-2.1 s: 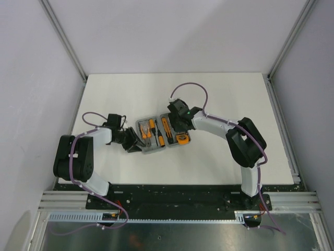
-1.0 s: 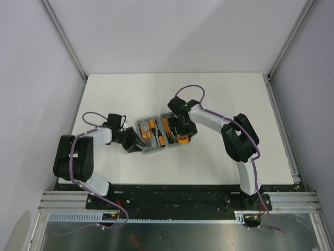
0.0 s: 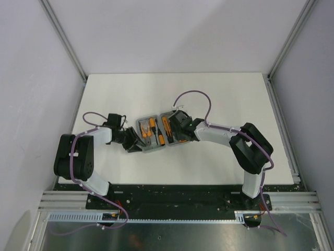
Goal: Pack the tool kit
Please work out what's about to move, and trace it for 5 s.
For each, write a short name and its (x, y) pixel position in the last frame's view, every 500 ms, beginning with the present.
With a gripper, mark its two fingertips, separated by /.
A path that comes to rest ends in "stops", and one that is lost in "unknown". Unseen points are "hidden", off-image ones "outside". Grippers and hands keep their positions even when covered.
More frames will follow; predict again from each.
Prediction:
grey tool case: (163, 132) (164, 130) (164, 130) (162, 129) (158, 128) (156, 127) stops
robot's left gripper: (141, 150)/(146, 146) (142, 150)/(146, 146) (142, 150)/(146, 146) (142, 150)/(146, 146) (144, 149)/(146, 147) (145, 149)/(145, 148) (143, 150)/(146, 147) (143, 150)/(145, 148) (133, 150)/(143, 142) (126, 143)/(137, 135) (124, 141)/(131, 135)
robot's right gripper: (178, 137)/(188, 134) (176, 135)/(192, 131) (183, 134)/(190, 133) (183, 135)/(186, 135) (182, 134)/(186, 134) (183, 131)/(187, 131) (177, 123)/(180, 122) (178, 123)/(179, 123) (176, 111)/(185, 111) (173, 110)/(181, 109) (175, 113)/(177, 113)

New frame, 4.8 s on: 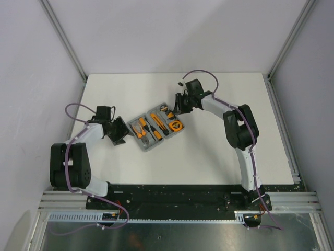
grey tool case: (156, 127) (155, 127) (154, 126) (155, 122) (158, 120) (159, 119) (159, 119) (159, 119) (155, 123) stops
robot's left gripper: (125, 141)/(133, 135) (122, 141)/(128, 136) (125, 143)/(128, 141) (131, 139)/(134, 137) (138, 138)/(141, 135) (140, 137)/(143, 134) (140, 137)/(143, 134) (139, 136)/(142, 134) (140, 135)/(142, 133) (140, 132)/(142, 130) (137, 131)/(139, 129)
robot's right gripper: (174, 113)/(177, 113) (176, 113)/(176, 113) (176, 110)/(176, 110) (175, 106)/(175, 106) (176, 102)/(176, 102) (174, 100)/(174, 100) (173, 100)/(173, 100) (172, 101)/(172, 101) (161, 105)/(161, 105) (153, 110)/(154, 110) (144, 114)/(151, 109)

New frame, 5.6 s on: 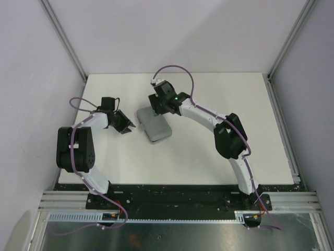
grey tool case: (154, 125) (153, 127) (153, 127) (155, 126) (161, 129) (163, 129) (167, 128) (170, 127) (169, 128) (164, 131) (159, 133)
robot's left gripper: (131, 130)/(134, 126) (133, 129)/(140, 120) (140, 128)/(143, 124) (143, 127)/(145, 123) (149, 130)/(153, 125) (151, 131)/(154, 126) (158, 133)/(161, 127) (159, 132)/(162, 126) (161, 129)/(165, 125) (160, 125)/(164, 121) (148, 127)/(159, 120)
robot's right gripper: (154, 112)/(163, 109) (150, 124)/(163, 116) (151, 125)/(164, 118) (152, 124)/(164, 117) (158, 128)/(170, 123) (159, 127)/(171, 124) (163, 121)/(174, 121) (163, 118)/(173, 119) (170, 122)/(181, 121) (171, 132)/(183, 129) (161, 137)/(173, 138)

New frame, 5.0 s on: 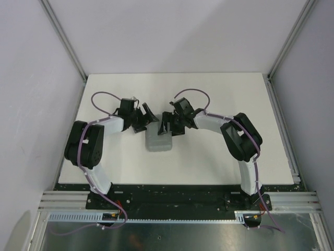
robot's left gripper: (147, 128)/(158, 120) (137, 129)/(150, 121) (144, 136)/(152, 129) (146, 136)/(152, 130) (147, 135)/(152, 130) (148, 133)/(152, 129) (150, 132)/(153, 128) (150, 133)/(152, 128) (148, 134)/(152, 128) (146, 138)/(155, 129) (148, 145)/(157, 137)
robot's right gripper: (161, 137)/(172, 138) (160, 138)/(171, 139) (160, 139)/(170, 140) (160, 139)/(170, 140) (159, 139)/(170, 140) (160, 140)/(171, 141) (161, 140)/(172, 142) (161, 138)/(172, 140) (161, 138)/(172, 140) (162, 135)/(174, 136) (164, 131)/(175, 132)

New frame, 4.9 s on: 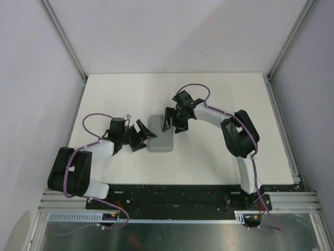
robot's left gripper: (147, 144)/(156, 136) (155, 146)/(161, 139) (157, 146)/(160, 140) (155, 145)/(159, 139) (152, 144)/(156, 139) (152, 144)/(156, 139) (152, 144)/(157, 139) (152, 144)/(157, 140) (155, 143)/(161, 137) (153, 138)/(161, 132) (150, 133)/(159, 130)
robot's right gripper: (164, 131)/(176, 132) (165, 130)/(174, 131) (161, 129)/(171, 130) (160, 128)/(169, 129) (160, 128)/(167, 131) (159, 128)/(167, 131) (160, 128)/(167, 132) (161, 129)/(168, 132) (162, 126)/(169, 130) (161, 127)/(167, 132) (163, 128)/(171, 134)

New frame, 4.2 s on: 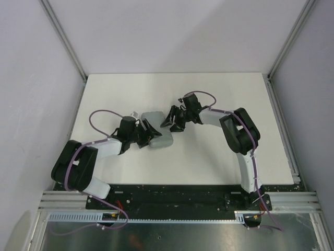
grey tool case: (157, 130) (157, 130) (159, 130) (161, 130) (164, 131) (166, 131) (169, 132) (170, 132) (171, 133) stops
robot's left gripper: (153, 140)/(162, 134) (153, 137)/(160, 132) (146, 120)/(155, 119) (151, 130)/(160, 132) (161, 131)/(169, 136) (171, 133)/(178, 138) (171, 137)/(180, 145) (173, 139)/(186, 148) (153, 119)/(170, 119) (158, 138)/(172, 137) (162, 140)/(175, 138)
robot's right gripper: (161, 127)/(167, 132) (161, 127)/(167, 132) (170, 124)/(181, 131) (181, 123)/(193, 129) (202, 124)/(214, 132) (224, 119)/(233, 128) (224, 118)/(233, 128) (223, 116)/(232, 126) (202, 122)/(213, 129) (188, 125)/(200, 131) (181, 130)/(190, 133)

